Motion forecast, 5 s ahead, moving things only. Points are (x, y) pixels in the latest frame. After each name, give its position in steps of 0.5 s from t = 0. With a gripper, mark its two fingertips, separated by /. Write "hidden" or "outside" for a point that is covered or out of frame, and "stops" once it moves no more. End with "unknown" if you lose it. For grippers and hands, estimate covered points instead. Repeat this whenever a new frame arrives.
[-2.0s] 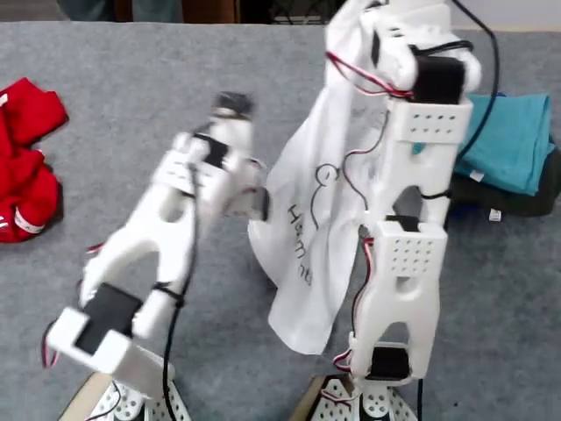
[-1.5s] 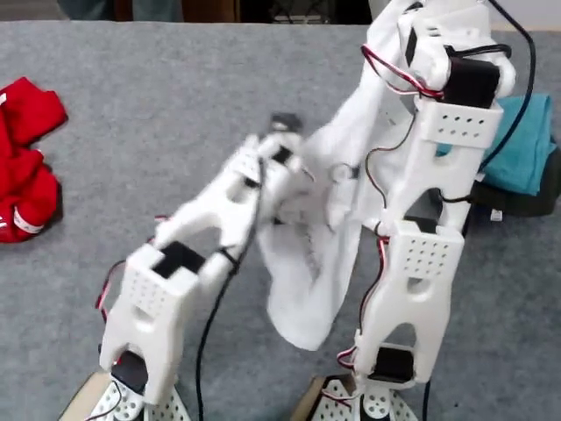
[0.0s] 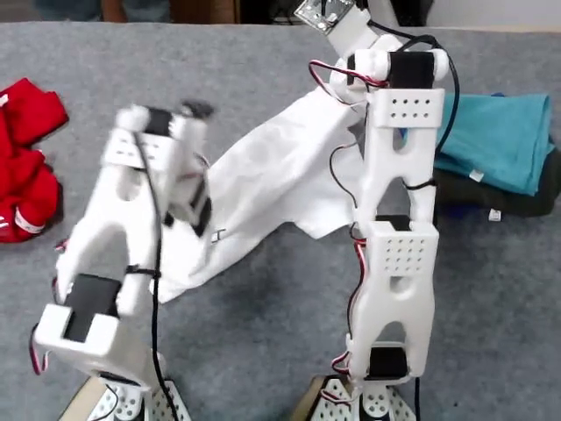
white printed T-shirt: (267, 184) (267, 184) (267, 184) (267, 184) (267, 184) (263, 184) (258, 184) (256, 184) (256, 184) (250, 184) (235, 184)
left gripper: (200, 235)/(168, 223) (203, 225)/(176, 216) (206, 217)/(183, 210) (204, 213)/(184, 208) (187, 209)/(173, 202) (170, 196)/(163, 193) (154, 174)/(148, 172) (153, 170)/(140, 169) (158, 171)/(137, 172) (135, 159)/(128, 159) (103, 140)/(95, 141)

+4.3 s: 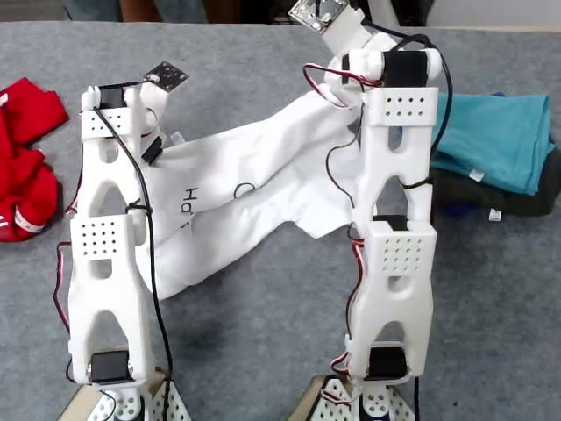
white printed T-shirt: (256, 184) (241, 184) (226, 184) (224, 189) (249, 223) (261, 259) stops
left gripper: (147, 167)/(141, 166) (116, 147)/(108, 148) (84, 128)/(75, 130) (84, 180)/(75, 182) (91, 232)/(83, 233) (96, 261)/(89, 262) stops
right gripper: (347, 120)/(358, 120) (344, 115)/(361, 115) (340, 110)/(364, 110) (316, 179)/(340, 174) (354, 256)/(372, 246) (386, 274)/(404, 263) (315, 191)/(337, 188) (300, 201)/(337, 192) (301, 205)/(340, 195) (305, 214)/(334, 205) (307, 203)/(319, 199)

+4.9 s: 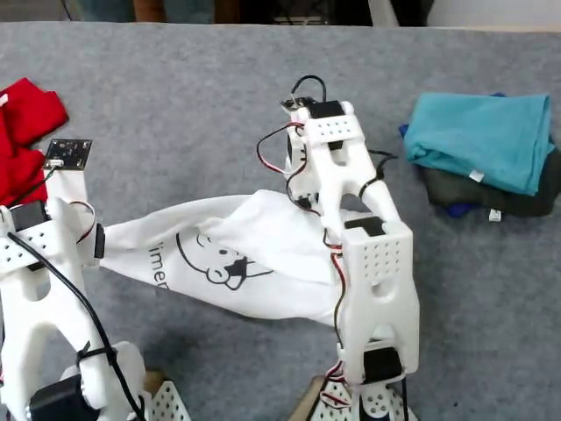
white printed T-shirt: (261, 259) (259, 251) (255, 194) (296, 134) (261, 175) (250, 168) (250, 201) (245, 219) (245, 223) stops
left gripper: (97, 261)/(89, 261) (91, 244)/(83, 245) (80, 199)/(70, 201) outside (58, 88)/(48, 89) (97, 116)/(88, 118) (122, 208)/(114, 210) (124, 262)/(116, 264) (123, 266)/(115, 268) (109, 269)/(89, 272) (126, 219)/(106, 224)
right gripper: (307, 209)/(319, 205) (308, 178)/(319, 176) (339, 101)/(350, 101) outside (387, 44)/(399, 44) (350, 54)/(360, 54) (332, 113)/(342, 113) (344, 219)/(353, 219) (368, 268)/(377, 267) (368, 268)/(379, 267) (346, 238)/(361, 237)

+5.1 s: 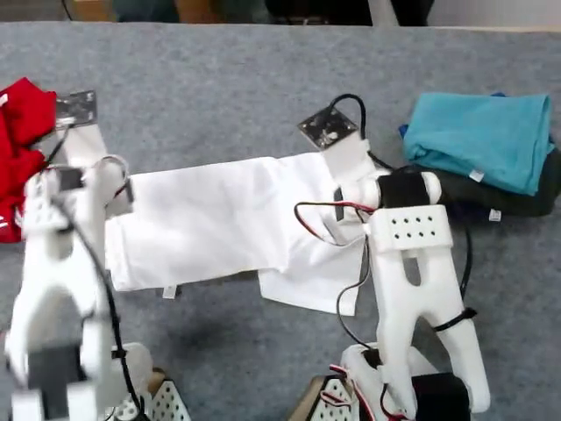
white printed T-shirt: (244, 225) (244, 225) (244, 225) (244, 229) (245, 232) (245, 232) (238, 221) (234, 216) (230, 210) (226, 205) (228, 202)
left gripper: (130, 209)/(109, 214) (131, 211)/(115, 214) (132, 213)/(122, 214) (132, 213)/(124, 214) (132, 213)/(124, 214) (126, 196)/(118, 196) (119, 191)/(111, 193) (121, 199)/(113, 200) (123, 206)/(115, 208) (125, 213)/(117, 215) (126, 216)/(118, 218)
right gripper: (342, 232)/(358, 231) (327, 233)/(341, 231) (312, 233)/(324, 231) (323, 270)/(334, 266) (331, 303)/(349, 298) (312, 307)/(323, 302) (320, 239)/(330, 235) (323, 220)/(333, 218) (325, 202)/(335, 200) (328, 184)/(337, 182) (296, 153)/(306, 151)

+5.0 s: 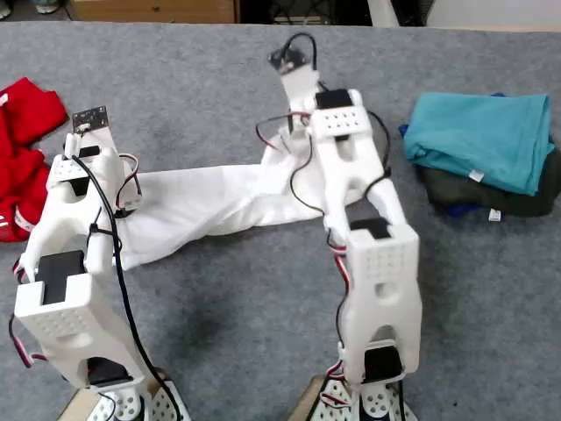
white printed T-shirt: (228, 202) (228, 202) (224, 205) (224, 205) (224, 205) (224, 205) (224, 206) (237, 202) (256, 198) (274, 195) (274, 195)
left gripper: (126, 216)/(118, 218) (126, 216)/(118, 218) (112, 210)/(96, 215) (114, 214)/(91, 220) (115, 218)/(86, 225) (133, 216)/(88, 224) (110, 218)/(98, 219) (167, 172)/(158, 173) (254, 161)/(245, 163) (342, 151)/(331, 153) (222, 210)/(209, 212)
right gripper: (296, 153)/(306, 151) (295, 147)/(309, 146) (316, 235)/(337, 216) (316, 237)/(336, 221) (316, 239)/(335, 226) (326, 203)/(338, 201) (335, 193)/(346, 190) (393, 177)/(404, 179) (410, 190)/(422, 193) (428, 203)/(440, 206) (384, 191)/(398, 192)

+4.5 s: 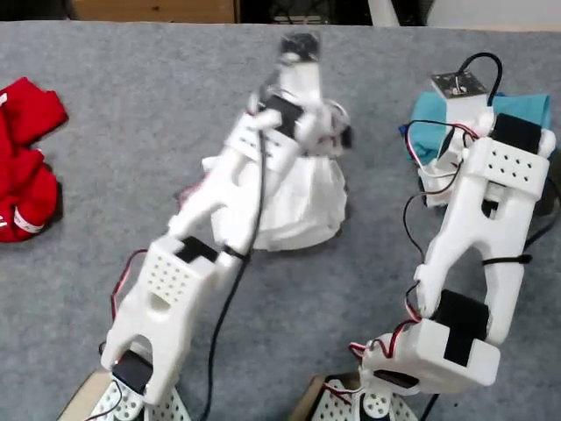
white printed T-shirt: (274, 195) (274, 195) (274, 195) (275, 195) (276, 196) (323, 176) (381, 151) (445, 160) (497, 174) (495, 179) (492, 183)
left gripper: (342, 151)/(331, 153) (222, 210)/(209, 212) (102, 270)/(86, 271) (58, 313)/(43, 316) (65, 346)/(52, 351) (69, 349)/(57, 354) (73, 345)/(61, 348) (127, 323)/(116, 325) (179, 304)/(169, 305) (175, 314)/(166, 314) (172, 323)/(162, 323)
right gripper: (428, 203)/(440, 206) (384, 191)/(398, 192) (340, 178)/(357, 178) (316, 184)/(334, 182) (304, 202)/(323, 198) (351, 174)/(367, 173) (413, 136)/(424, 137) (477, 158)/(487, 161) (516, 194)/(526, 199) (452, 229)/(463, 231) (387, 263)/(400, 263)

